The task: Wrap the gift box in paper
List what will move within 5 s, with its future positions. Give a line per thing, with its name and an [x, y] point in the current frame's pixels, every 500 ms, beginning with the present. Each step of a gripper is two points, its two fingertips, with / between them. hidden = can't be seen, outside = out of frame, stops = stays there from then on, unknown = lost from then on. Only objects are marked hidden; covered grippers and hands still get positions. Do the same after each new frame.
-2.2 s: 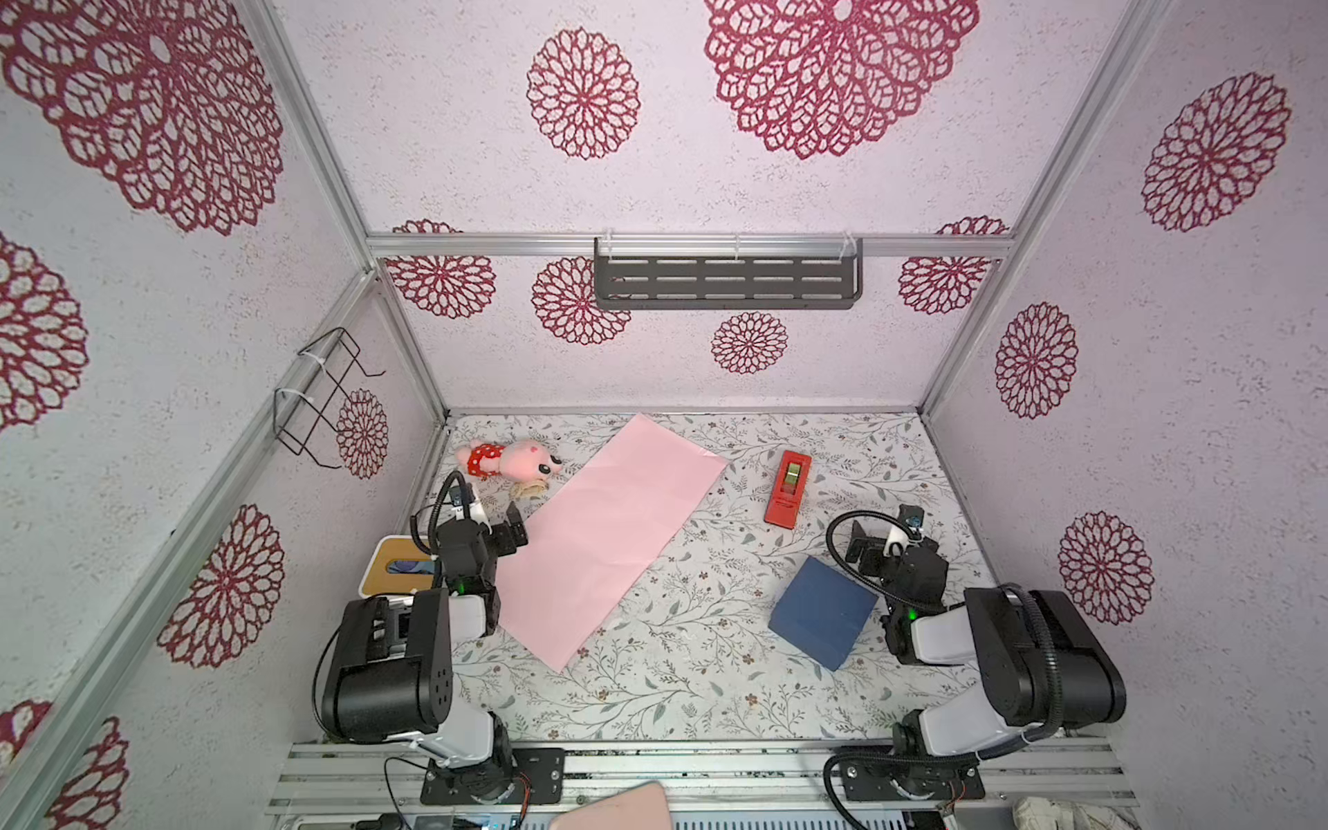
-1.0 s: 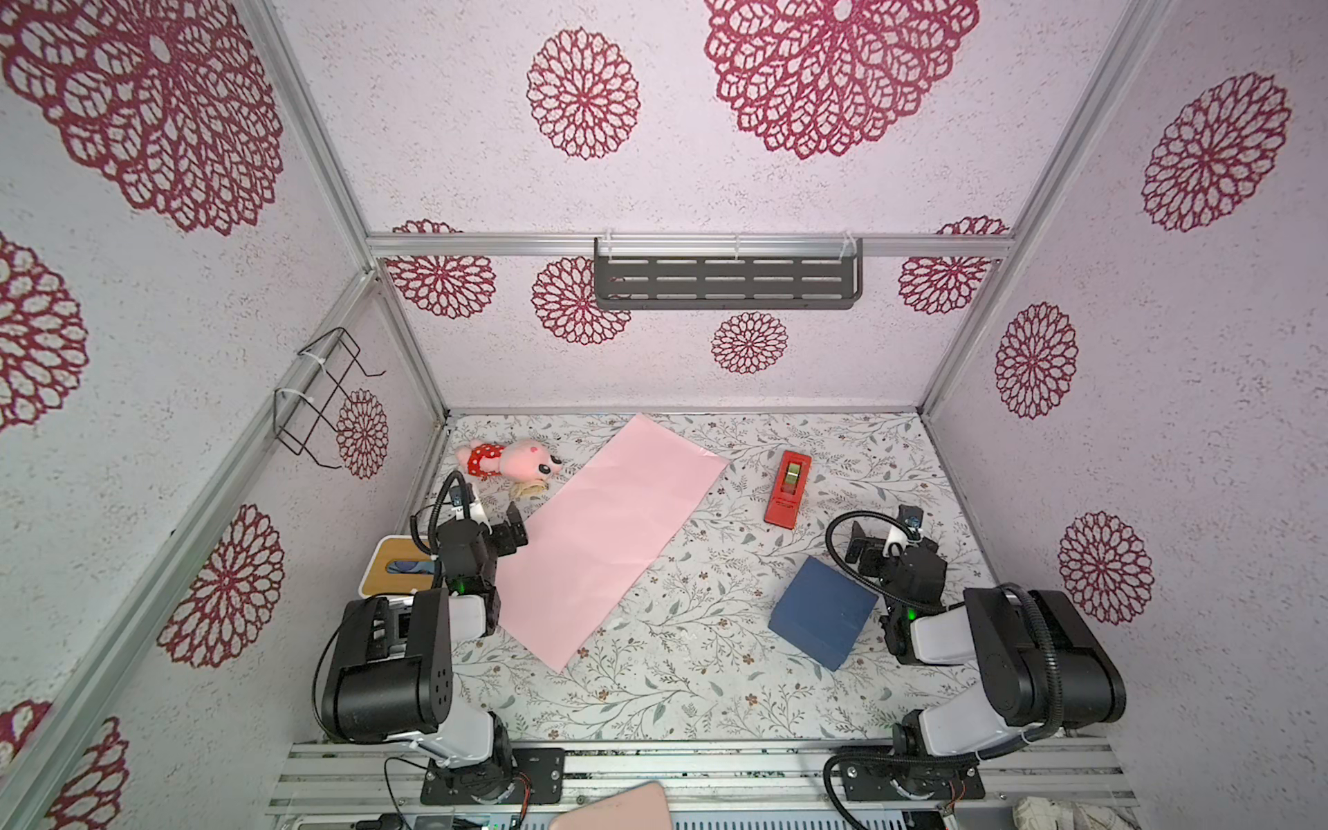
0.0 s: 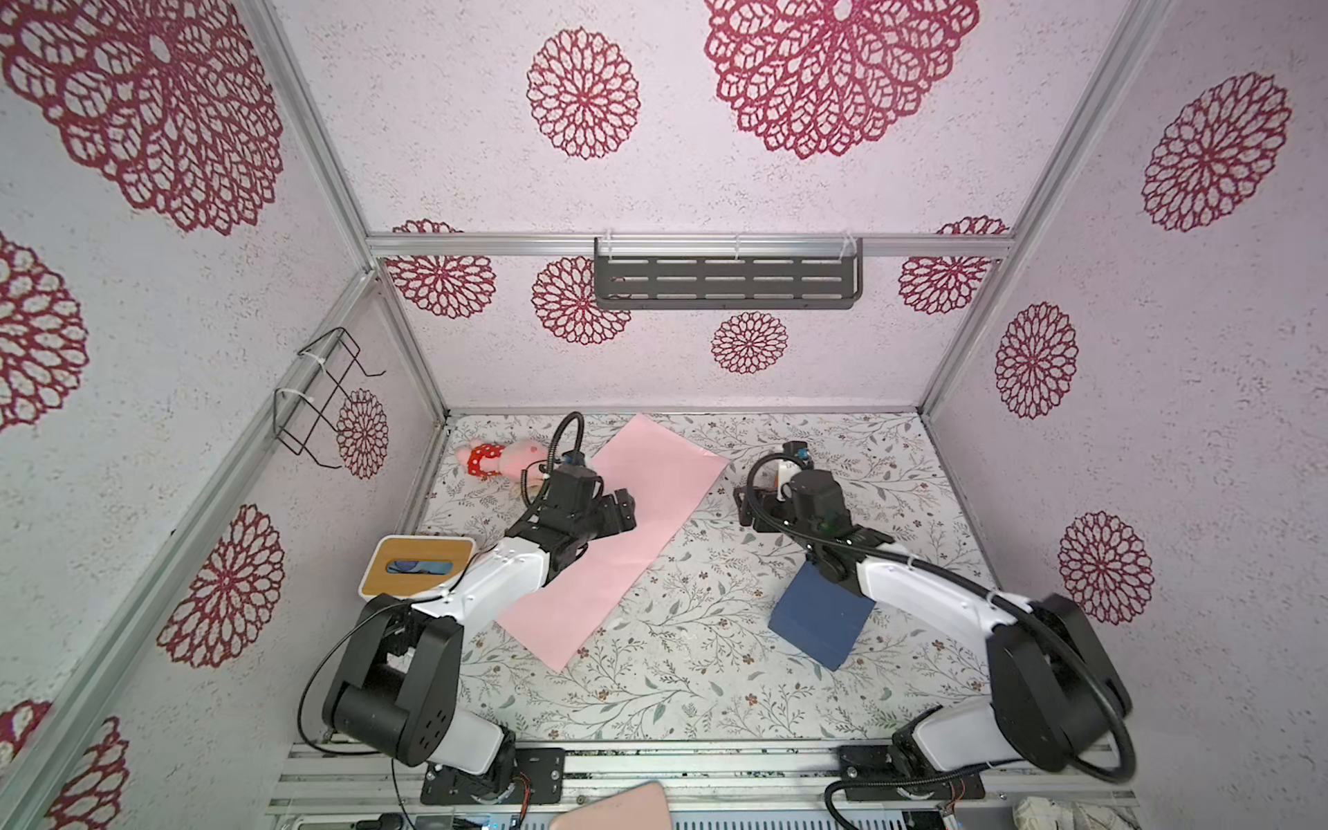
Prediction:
pink and purple wrapping paper: [602, 537] [602, 537] [602, 537] [605, 548] [617, 591] [621, 590] stops
blue gift box: [824, 610] [824, 610] [824, 610] [824, 610] [824, 610] [824, 610] [824, 610] [824, 610] [824, 610] [835, 593] [845, 581]
robot's left gripper: [586, 512]/[629, 501] [571, 542]/[617, 530] [568, 541]/[615, 529] [567, 547]/[614, 535] [594, 570]/[634, 553] [618, 537]/[654, 523] [613, 504]/[651, 493] [755, 542]/[791, 542] [786, 568]/[823, 568] [803, 560]/[838, 556] [790, 562]/[829, 555]
robot's right gripper: [737, 491]/[775, 493] [702, 481]/[731, 490] [712, 460]/[730, 469] [721, 472]/[722, 473] [766, 544]/[769, 544] [751, 568]/[754, 569] [747, 576]/[777, 579] [839, 578]/[884, 603] [835, 602]/[871, 631] [853, 563]/[871, 585] [868, 538]/[901, 567]

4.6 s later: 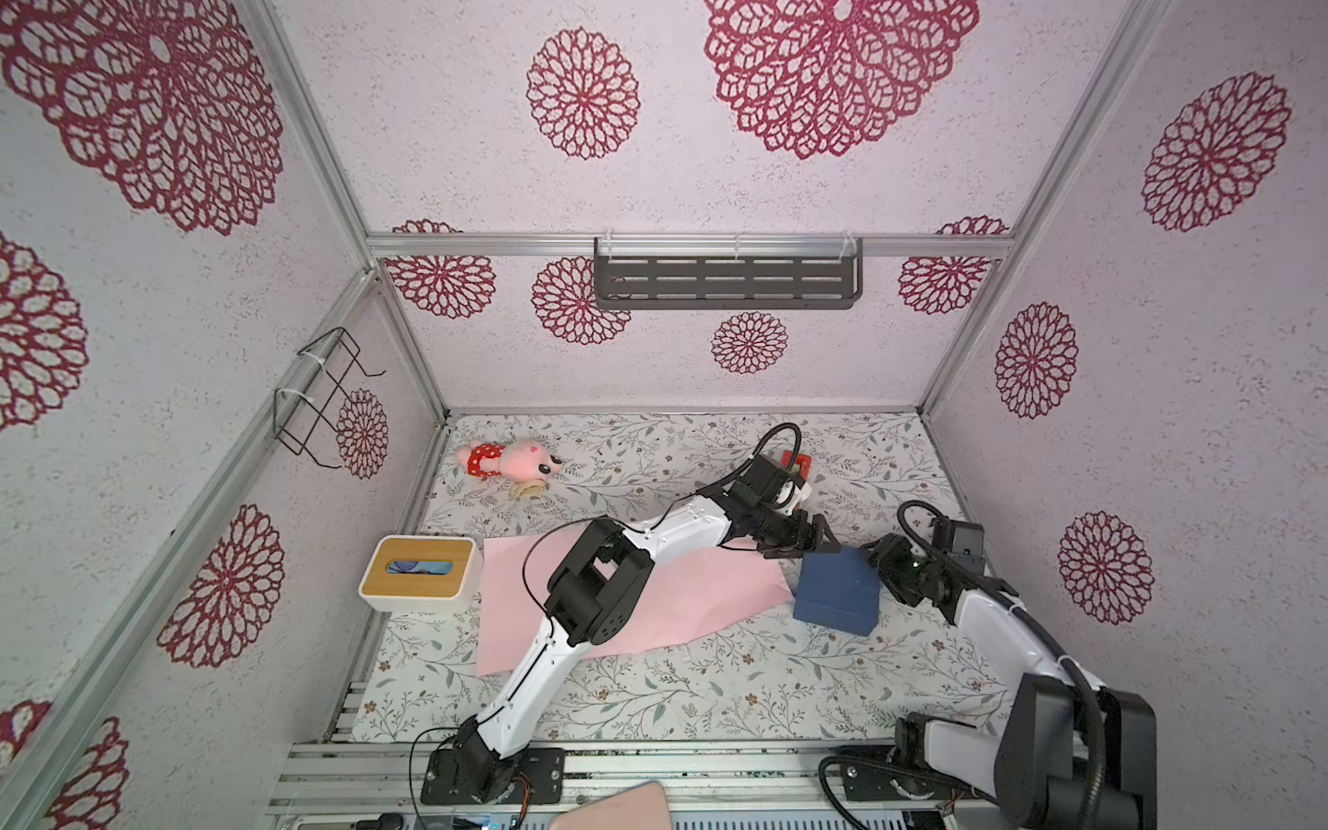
blue gift box: [838, 589] [847, 579] [838, 581] [835, 568] [825, 554] [797, 557] [734, 578] [643, 583] [625, 583] stops
robot's left gripper: [807, 554]/[841, 549] [785, 567]/[824, 559] [802, 576]/[838, 566] [802, 568]/[835, 556] [805, 557]/[837, 544] [767, 562]/[801, 550] [701, 598]/[737, 586] [591, 602]/[626, 581] [571, 585]/[610, 565] [558, 578]/[596, 554] [563, 574]/[600, 550]
robot's right gripper: [859, 548]/[877, 570] [865, 549]/[899, 578] [847, 572]/[871, 596] [849, 558]/[869, 578] [852, 546]/[870, 564] [814, 541]/[834, 555] [740, 560]/[762, 569] [631, 566]/[656, 570] [687, 559]/[716, 565] [741, 625]/[773, 636] [743, 620]/[762, 630]

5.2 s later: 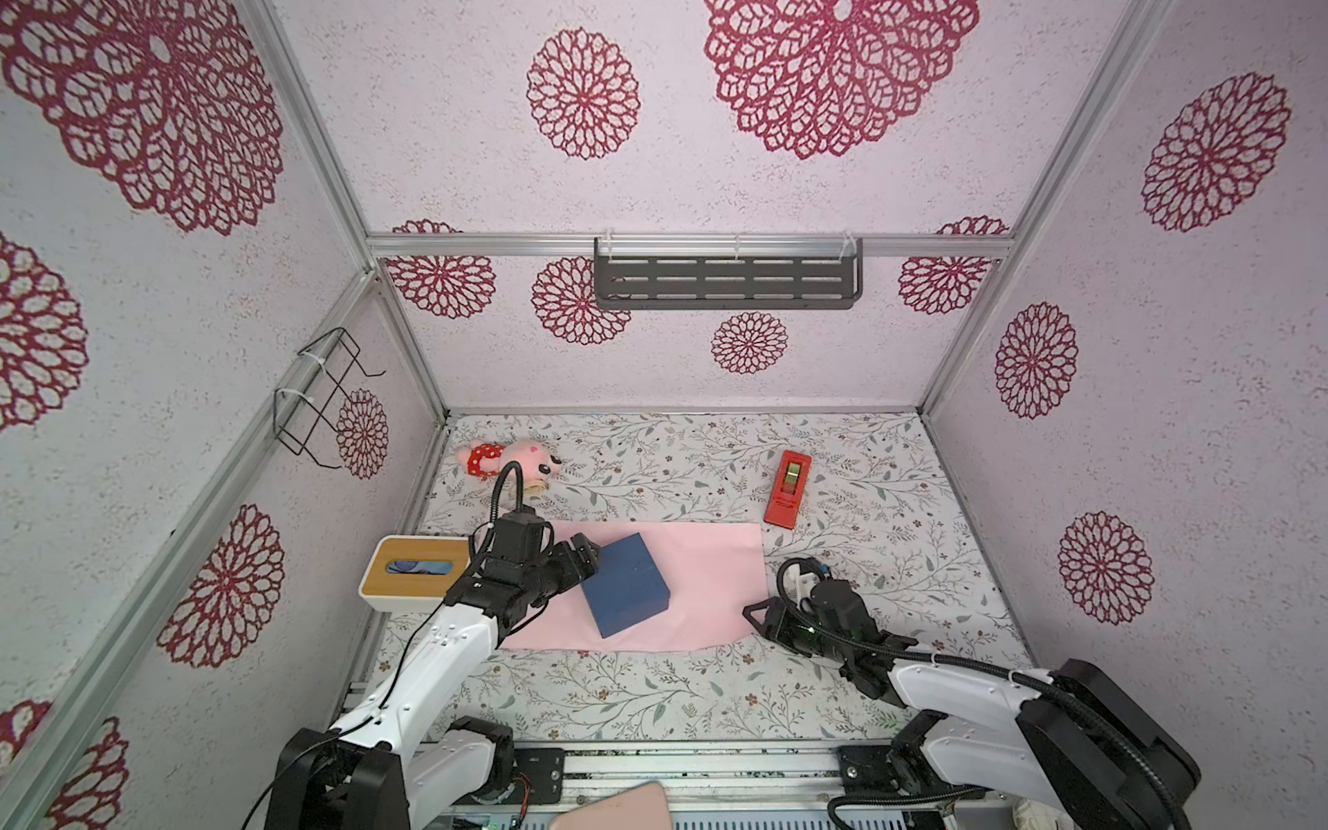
pink and purple wrapping paper: [620, 585] [620, 585] [658, 592] [707, 597] stops
blue gift box: [625, 583] [625, 583] [659, 594] [716, 597] [724, 598] [726, 598] [743, 585] [743, 585] [739, 585] [728, 583] [725, 583]
robot's left gripper: [563, 574]/[600, 550] [564, 575]/[601, 551] [563, 576]/[602, 553] [570, 578]/[608, 556] [634, 597]/[672, 582] [680, 600]/[718, 586] [702, 568]/[738, 555] [630, 585]/[663, 570] [619, 601]/[648, 586] stops
robot's right gripper: [744, 612]/[757, 620] [748, 594]/[759, 603] [776, 618]/[778, 619] [843, 606]/[847, 609] [825, 556]/[865, 568] [802, 606]/[822, 615] [810, 607]/[826, 615] [780, 576]/[807, 588] [753, 589]/[777, 602] [743, 589]/[766, 602] [737, 584]/[762, 597]

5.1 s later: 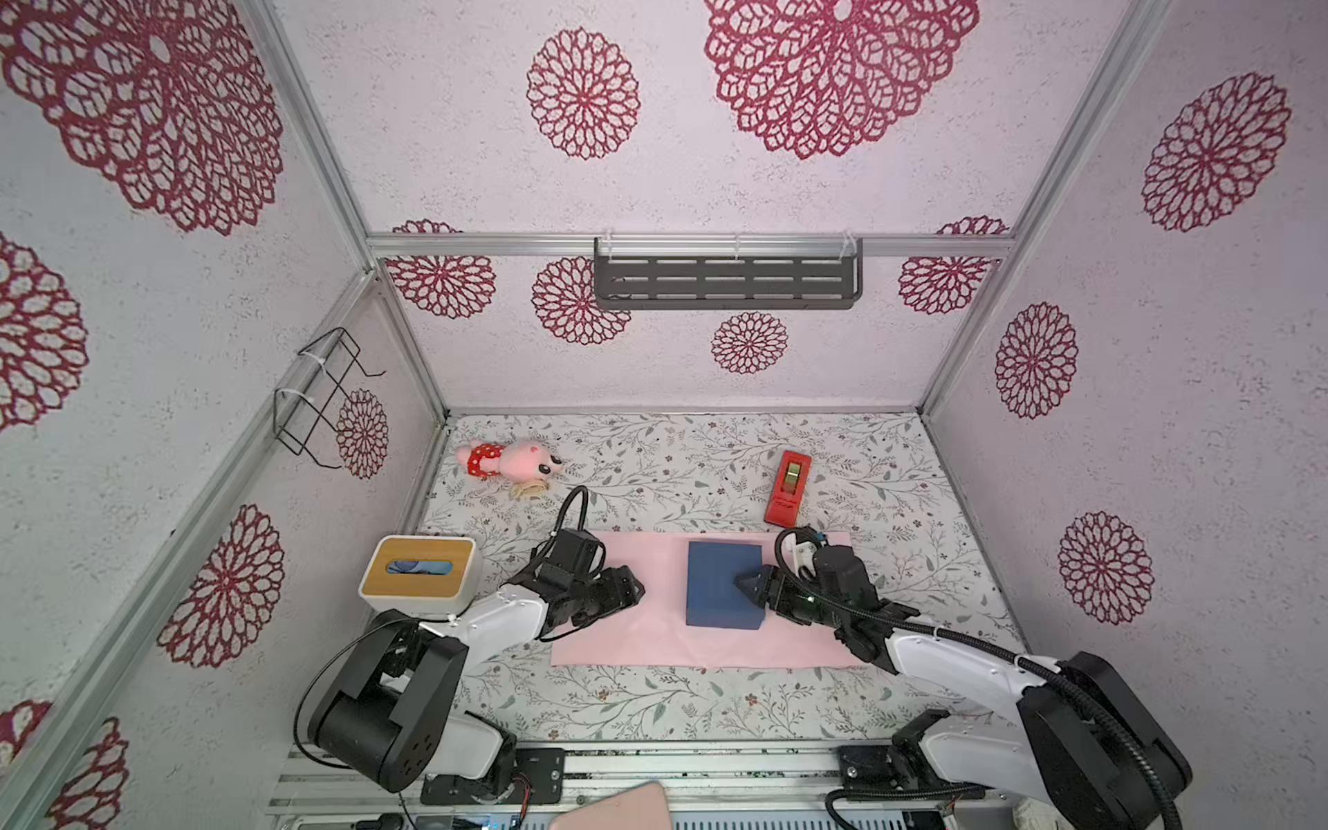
robot's left gripper: [611, 606]/[643, 590] [610, 605]/[642, 590] [609, 605]/[642, 590] [656, 575]/[687, 565] [680, 596]/[711, 588] [680, 603]/[711, 593] [652, 589]/[693, 580] [635, 576]/[679, 568] stops
robot's right gripper: [735, 581]/[761, 594] [729, 580]/[755, 591] [726, 580]/[754, 591] [752, 568]/[782, 580] [744, 571]/[774, 580] [743, 566]/[773, 574] [810, 574]/[863, 589] [839, 620]/[892, 650] [822, 619]/[860, 648] [832, 606]/[854, 624] [849, 621]/[867, 636]

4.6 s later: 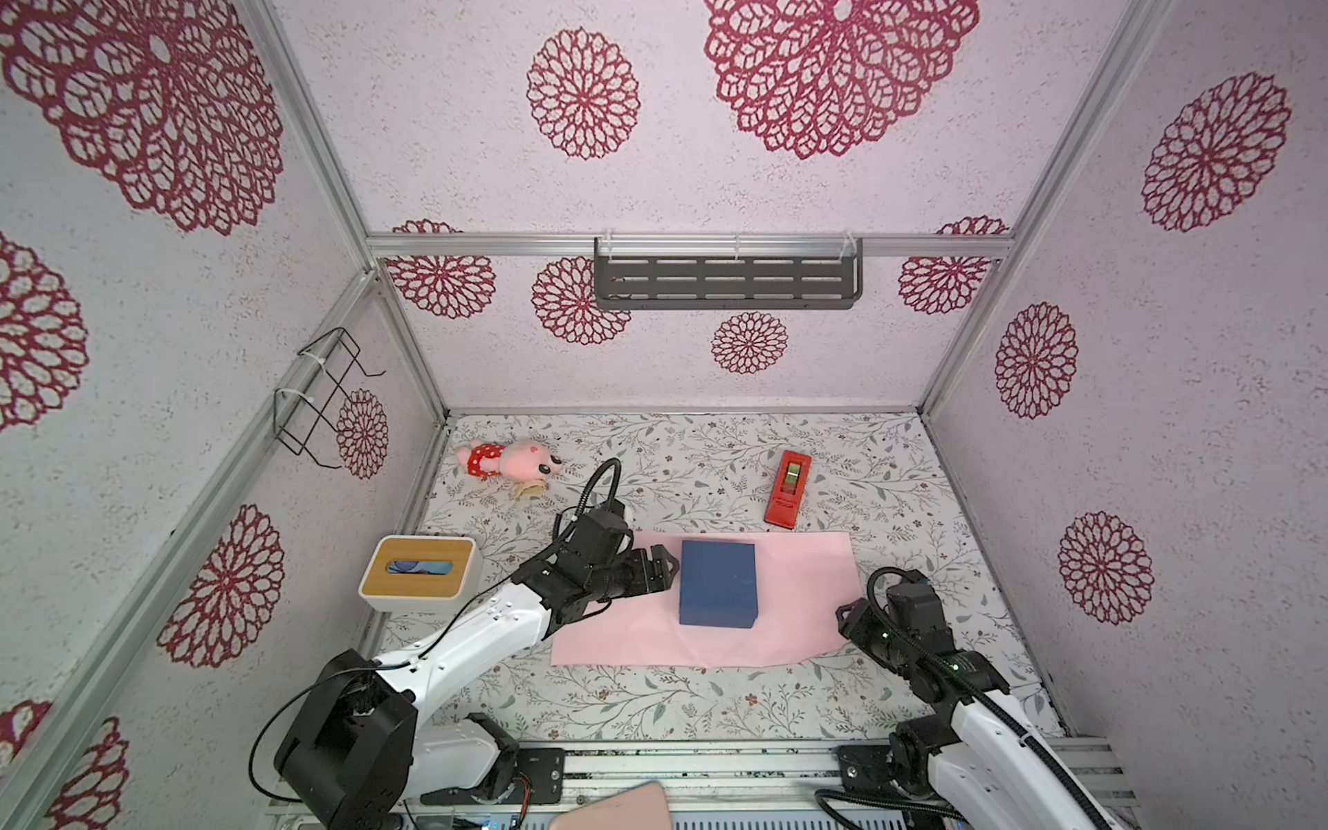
pink and purple wrapping paper: [714, 598] [712, 598] [701, 598] [684, 598] [678, 596] [675, 595] [672, 593] [670, 593] [662, 592] stops
robot's left gripper: [635, 574]/[677, 565] [637, 576]/[679, 566] [641, 571]/[683, 561] [668, 554]/[706, 542] [712, 550]/[744, 535] [733, 562]/[752, 554] [740, 558]/[742, 557] [727, 558]/[727, 558] [705, 564]/[705, 564] [702, 561]/[703, 561] [699, 553]/[700, 553]
robot's right gripper: [838, 611]/[859, 629] [853, 624]/[865, 634] [850, 603]/[852, 604] [785, 597]/[787, 597] [744, 606]/[746, 606] [734, 605]/[736, 604] [731, 605]/[733, 604] [735, 594]/[767, 582] [752, 578]/[793, 583] [739, 571]/[784, 579] [738, 572]/[782, 581]

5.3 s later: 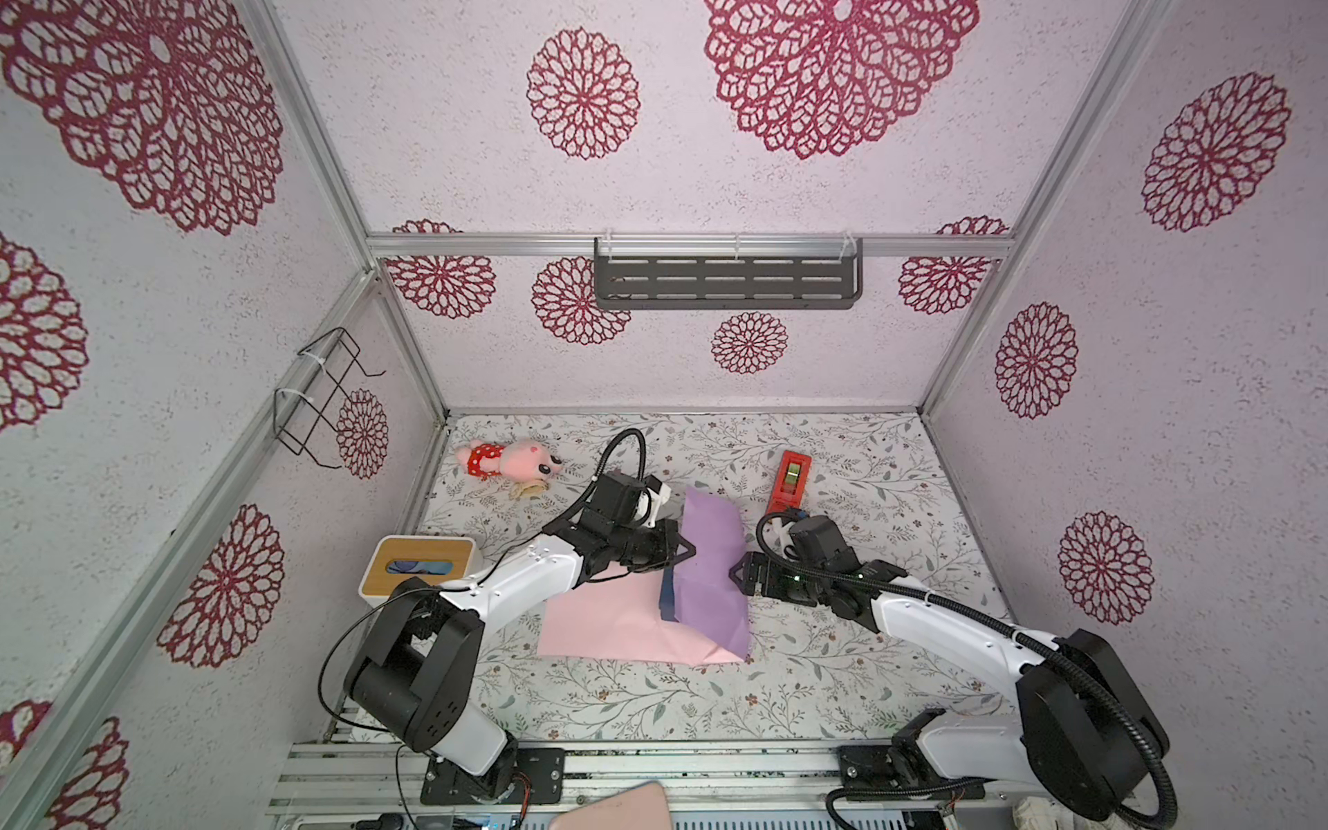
robot's left gripper: [693, 551]/[693, 550] [683, 559]/[684, 559] [678, 561]/[679, 561] [660, 563]/[676, 559] [654, 589]/[682, 580] [665, 594]/[680, 589] stops
robot's right gripper: [731, 573]/[774, 583] [719, 569]/[761, 578] [711, 572]/[754, 581] [711, 573]/[754, 582] [711, 573]/[753, 582] [713, 567]/[756, 574] [742, 608]/[786, 602] [730, 662]/[773, 639] [712, 656]/[742, 637] [719, 648]/[751, 637] [715, 658]/[756, 642]

